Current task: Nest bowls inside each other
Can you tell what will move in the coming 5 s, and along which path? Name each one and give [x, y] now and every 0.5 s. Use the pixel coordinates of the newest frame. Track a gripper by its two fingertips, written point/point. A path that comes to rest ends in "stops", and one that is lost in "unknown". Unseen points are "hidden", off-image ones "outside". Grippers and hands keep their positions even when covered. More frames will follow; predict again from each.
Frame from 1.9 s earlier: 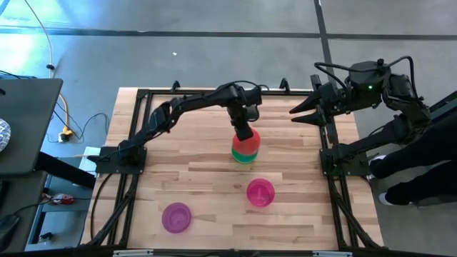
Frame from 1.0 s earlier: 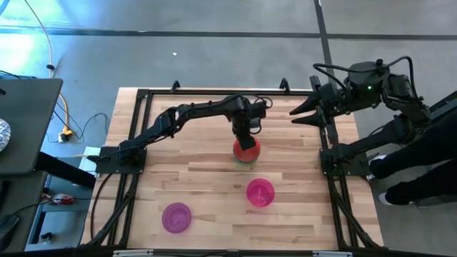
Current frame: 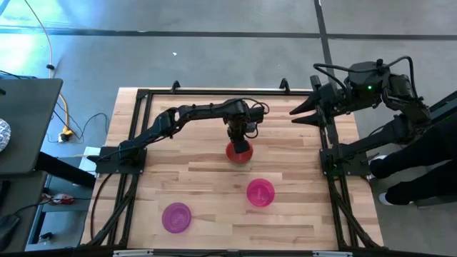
robot's left gripper: [236, 143]/[236, 143] [235, 139]/[237, 143] [235, 138]/[237, 145] [236, 134]/[238, 144] [237, 128]/[239, 137] [229, 128]/[231, 137] [221, 134]/[220, 144] [187, 135]/[187, 147] [184, 149]/[184, 160] [189, 154]/[189, 165] [187, 153]/[188, 163]
robot's right gripper: [291, 121]/[290, 115] [292, 122]/[290, 115] [292, 122]/[290, 116] [292, 123]/[291, 117] [292, 123]/[291, 117] [295, 128]/[293, 123] [285, 152]/[284, 148] [280, 167]/[280, 164] [272, 171]/[273, 168] [270, 181]/[272, 178] [269, 185]/[271, 182]

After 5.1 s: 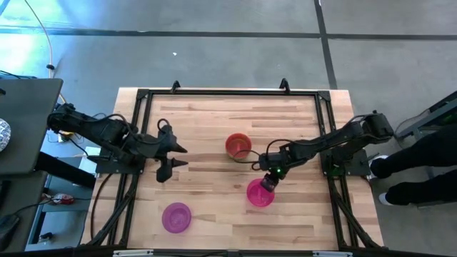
pink bowl: [261, 193] [261, 193] [261, 193] [259, 188] [257, 181] [252, 167] [245, 151] [240, 144] [239, 144] [239, 150] [238, 154]
robot's right gripper: [267, 184]/[270, 181] [267, 181]/[270, 178] [268, 184]/[271, 181] [269, 186]/[270, 184] [266, 184]/[266, 184] [262, 158]/[262, 158] [255, 138]/[255, 138] [250, 137]/[250, 137] [249, 137]/[249, 137] [250, 144]/[250, 144] [247, 147]/[248, 147]

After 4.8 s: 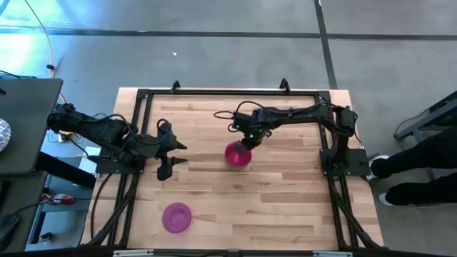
purple bowl: [176, 218] [176, 218] [176, 218] [176, 218] [176, 218] [176, 218] [176, 218] [176, 218] [178, 217] [181, 216] [200, 198]
robot's left gripper: [187, 149]/[188, 160] [183, 150]/[184, 161] [181, 159]/[182, 169] [171, 177]/[170, 186] [173, 191]/[171, 199] [180, 199]/[179, 207] [183, 202]/[181, 210] [183, 202]/[181, 209] [183, 204]/[182, 208] [183, 203]/[183, 203] [200, 186]/[200, 186]
robot's right gripper: [248, 149]/[248, 149] [242, 145]/[245, 142] [244, 145]/[248, 141] [240, 158]/[242, 152] [228, 158]/[228, 152] [226, 157]/[225, 150] [233, 145]/[231, 137] [240, 139]/[238, 130] [242, 138]/[240, 130] [242, 139]/[240, 130] [244, 146]/[242, 138]

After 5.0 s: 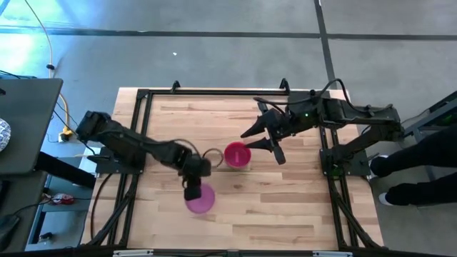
purple bowl: [200, 198] [214, 174] [228, 149] [239, 151] [238, 153] [237, 154] [237, 155] stops
robot's left gripper: [200, 186]/[200, 186] [218, 151]/[218, 151] [222, 138]/[222, 138] [236, 140]/[236, 140] [235, 139]/[235, 139] [236, 137]/[236, 137] [234, 144]/[234, 144] [234, 146]/[234, 148] [236, 141]/[237, 150] [234, 133]/[234, 143] [228, 120]/[226, 132]
robot's right gripper: [244, 146]/[242, 138] [246, 153]/[243, 144] [245, 152]/[243, 143] [246, 152]/[243, 144] [247, 156]/[245, 147] [247, 156]/[245, 147] [247, 156]/[245, 147] [248, 156]/[245, 148] [248, 157]/[246, 148] [251, 156]/[248, 147] [262, 142]/[260, 132]

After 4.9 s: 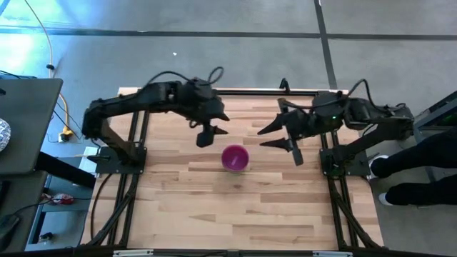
robot's left gripper: [229, 121]/[228, 133] [218, 113]/[215, 127] [207, 110]/[204, 124] [196, 102]/[195, 116] [197, 98]/[197, 112] [198, 96]/[201, 108] [198, 111]/[200, 121] [194, 118]/[196, 126] [191, 123]/[195, 131] [197, 130]/[200, 139] [193, 126]/[196, 135]
robot's right gripper: [260, 145]/[258, 135] [274, 133]/[273, 123] [287, 127]/[285, 117] [307, 111]/[307, 102] [313, 114]/[315, 106] [310, 119]/[311, 113] [305, 123]/[306, 117] [299, 127]/[300, 122] stops

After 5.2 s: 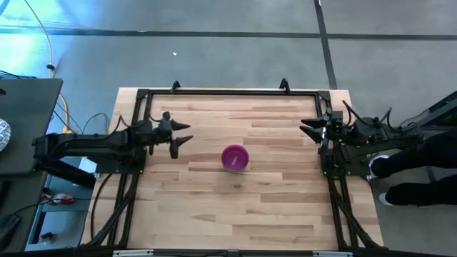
robot's left gripper: [191, 126]/[193, 136] [187, 130]/[189, 140] [184, 134]/[185, 143] [183, 137]/[183, 146] [182, 136]/[183, 145] [182, 140]/[182, 152] [182, 138]/[182, 149] [184, 143]/[184, 153] [184, 146]/[183, 157] [181, 141]/[181, 152] [180, 141]/[180, 151]

